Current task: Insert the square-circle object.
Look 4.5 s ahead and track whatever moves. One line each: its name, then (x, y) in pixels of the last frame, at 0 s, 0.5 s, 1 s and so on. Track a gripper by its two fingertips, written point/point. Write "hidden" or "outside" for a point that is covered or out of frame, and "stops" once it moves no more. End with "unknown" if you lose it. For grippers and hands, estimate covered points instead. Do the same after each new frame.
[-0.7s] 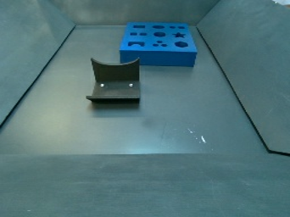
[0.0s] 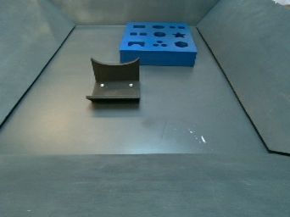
red two-pronged square-circle peg: hidden hidden (175, 2) (177, 6) (178, 11) (178, 12) (179, 13) (179, 17) stops
robot gripper: outside outside outside outside (169, 7)/(188, 7) (169, 9)/(188, 9) (170, 10)/(188, 10) (170, 15)/(188, 15) (169, 18)/(188, 18) (169, 18)/(188, 18)

